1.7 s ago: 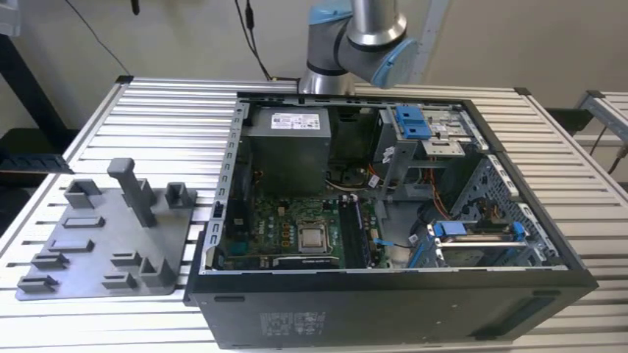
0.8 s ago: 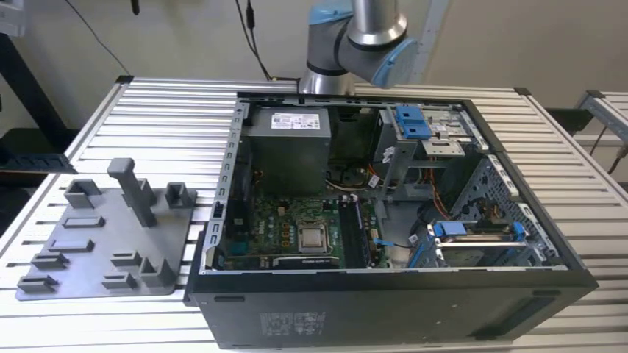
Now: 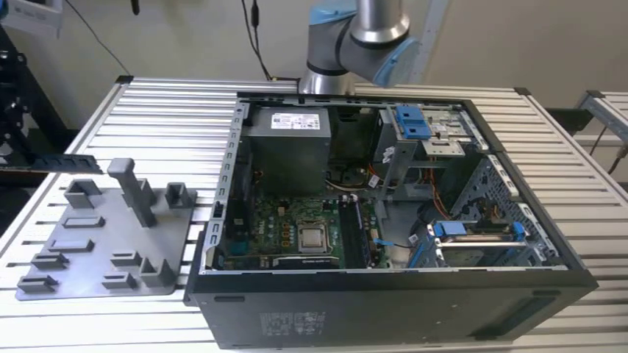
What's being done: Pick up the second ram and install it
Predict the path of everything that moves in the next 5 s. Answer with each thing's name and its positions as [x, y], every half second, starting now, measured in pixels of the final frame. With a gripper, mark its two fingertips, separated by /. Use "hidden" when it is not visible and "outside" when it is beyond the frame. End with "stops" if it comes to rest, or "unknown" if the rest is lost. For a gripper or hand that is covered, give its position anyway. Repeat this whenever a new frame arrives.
RAM stick: [33, 163] [55, 163] [76, 163] [96, 163] [108, 163] [121, 163] [133, 163] [145, 163] [149, 163] [160, 164] [172, 165]
gripper: [28, 158]/[26, 161] [50, 158]/[47, 161] [71, 158]/[69, 161] [92, 158]/[90, 161] [113, 159]/[111, 161] [129, 159]/[128, 162] [139, 159]/[138, 162] [140, 159]/[138, 162] [145, 160]/[144, 163] [156, 161]/[155, 164] [170, 161]/[169, 164]

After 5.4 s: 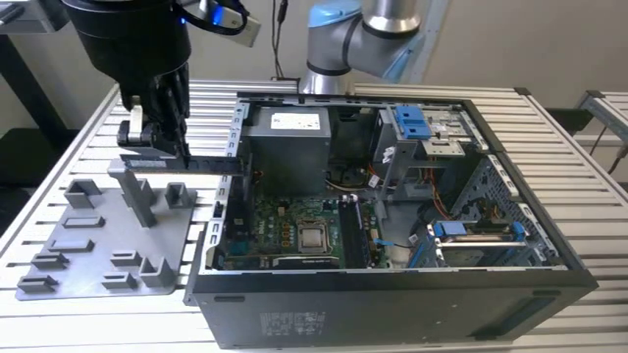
RAM stick: [182, 165] [198, 165] [213, 165] [229, 165] [246, 165] [262, 165] [280, 165] [299, 164] [318, 164] [339, 164] [358, 164]
gripper: [183, 161]/[183, 164] [198, 161]/[197, 164] [212, 161]/[211, 164] [228, 161]/[227, 164] [244, 162]/[244, 164] [261, 161]/[261, 164] [280, 161]/[280, 164] [299, 161]/[299, 164] [319, 161]/[319, 164] [339, 161]/[339, 164] [358, 161]/[359, 163]

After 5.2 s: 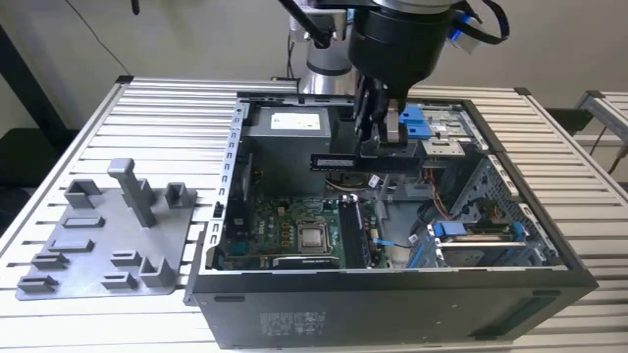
RAM stick: [366, 164] [378, 163] [384, 160] [382, 152] [381, 145] [380, 140] stops
gripper: [366, 161]/[366, 163] [382, 161]/[383, 163] [383, 161]/[383, 163] [380, 152]/[381, 155] [376, 141]/[377, 143] [378, 136]/[378, 138] stops

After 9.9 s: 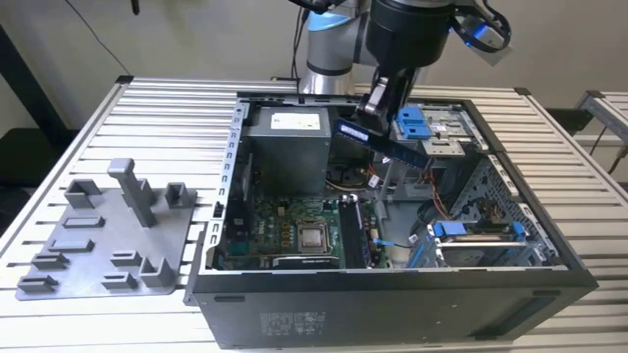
RAM stick: [382, 144] [382, 145] [382, 146] [382, 148] [381, 149] [380, 151] [380, 153] [379, 154] [379, 155] stops

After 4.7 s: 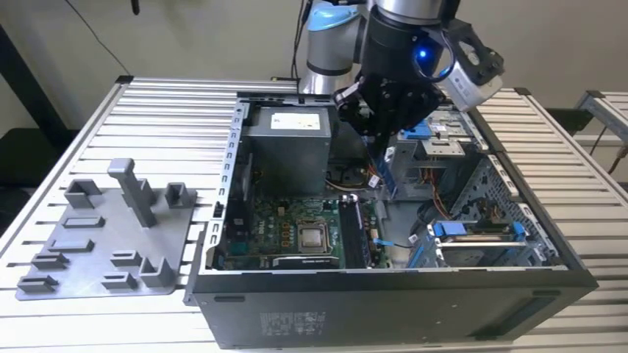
RAM stick: [378, 158] [377, 159] [376, 160] [376, 161] [375, 163] [374, 165] [374, 168] [374, 171] [374, 173] stops
gripper: [378, 151]/[375, 152] [378, 152]/[375, 153] [378, 153]/[375, 153] [378, 153]/[375, 153] [377, 154]/[374, 154] [376, 157]/[373, 157] [375, 161]/[372, 161] [375, 162]/[372, 162] [375, 164]/[372, 164] stops

